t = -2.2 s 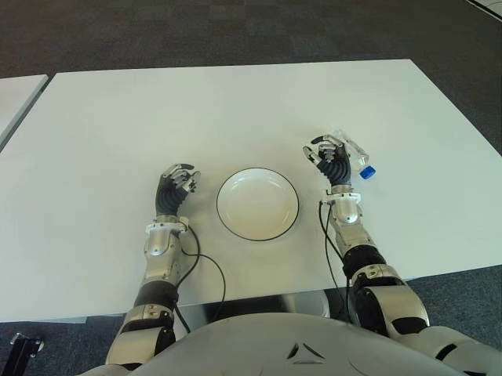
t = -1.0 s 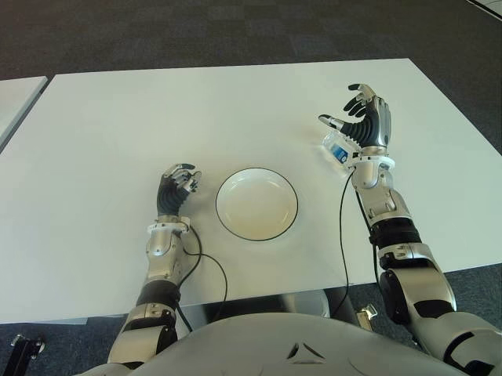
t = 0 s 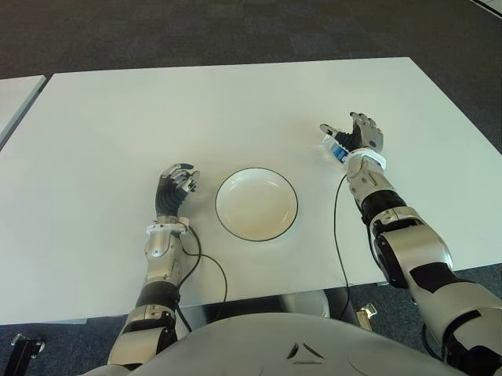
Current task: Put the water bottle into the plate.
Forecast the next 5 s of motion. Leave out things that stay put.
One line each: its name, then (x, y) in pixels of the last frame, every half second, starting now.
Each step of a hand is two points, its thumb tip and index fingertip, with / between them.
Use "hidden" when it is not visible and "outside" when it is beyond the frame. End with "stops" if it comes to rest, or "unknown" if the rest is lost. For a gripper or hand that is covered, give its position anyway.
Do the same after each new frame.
clear water bottle with blue cap: (347, 153) (351, 153) (350, 154) (349, 155) (348, 156) (348, 157) (349, 156) (349, 154) (347, 150) (344, 139) (332, 113)
right robot hand: (321, 126)/(351, 114) (320, 143)/(348, 131) (318, 146)/(348, 134) (320, 152)/(350, 137) (322, 157)/(352, 141) (324, 162)/(354, 143) (326, 162)/(357, 142) (326, 158)/(357, 142) (326, 152)/(355, 141) (323, 139)/(352, 131) (309, 115)/(337, 100)

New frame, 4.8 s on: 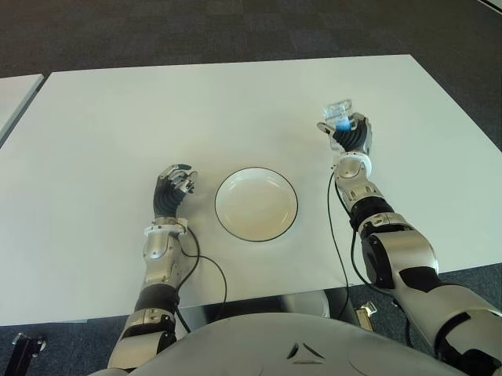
clear water bottle with blue cap: (340, 127) (320, 93) (278, 104) (235, 160) (240, 202) (247, 206) (255, 200) (259, 195) (260, 194) (263, 198) (265, 201)
right robot hand: (318, 125)/(348, 118) (294, 102)/(321, 74) (257, 130)/(274, 83) (231, 190)/(221, 137) (242, 228)/(219, 189) (250, 231)/(227, 194) (257, 224)/(238, 187) (261, 219)/(246, 183) (260, 218)/(248, 181) (256, 221)/(241, 184) (253, 222)/(237, 187)

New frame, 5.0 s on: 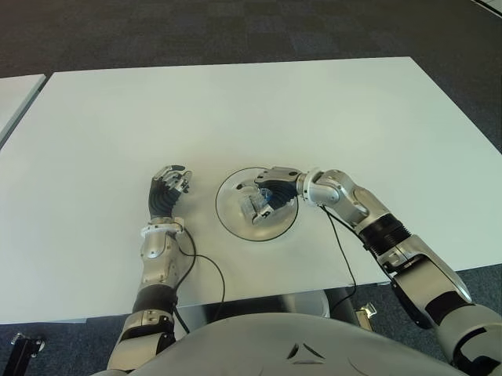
clear water bottle with blue cap: (265, 201) (270, 209) stops
right robot hand: (253, 222)/(237, 187) (246, 209)/(232, 171) (239, 195)/(230, 146) (243, 203)/(233, 147) (248, 198)/(242, 146) (267, 167)/(296, 89) (301, 144)/(336, 102) (307, 149)/(341, 115) (314, 154)/(345, 127) (315, 155)/(344, 135) (312, 155)/(337, 139)

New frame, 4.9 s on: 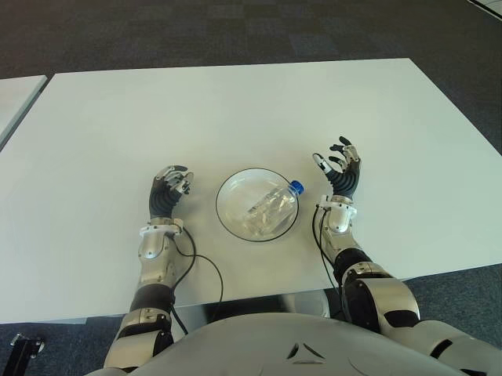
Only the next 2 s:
right robot hand: (314, 154)/(340, 138) (305, 157)/(324, 144) (298, 160)/(310, 149) stops

